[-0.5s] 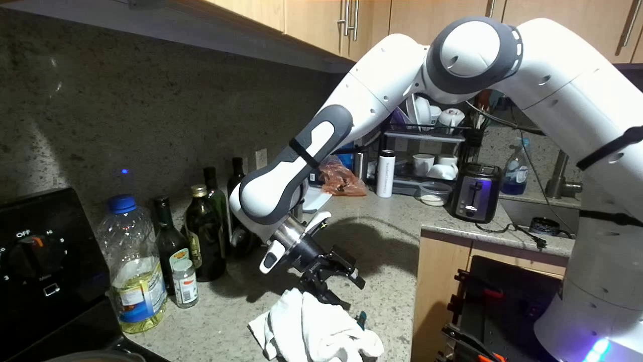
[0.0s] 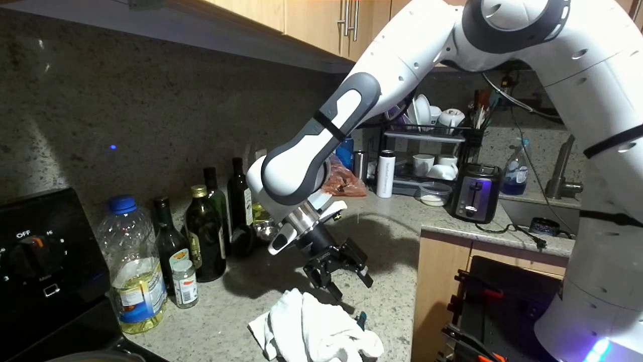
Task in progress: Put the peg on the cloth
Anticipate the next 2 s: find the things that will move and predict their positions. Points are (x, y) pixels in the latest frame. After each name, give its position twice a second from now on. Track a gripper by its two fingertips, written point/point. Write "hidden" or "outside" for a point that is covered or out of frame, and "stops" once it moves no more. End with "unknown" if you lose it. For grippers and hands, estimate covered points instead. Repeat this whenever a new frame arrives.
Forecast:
gripper: (340, 298)/(369, 285) (358, 291)/(393, 284) (388, 279)/(429, 276) (409, 259)/(451, 256) (400, 241)/(440, 240)

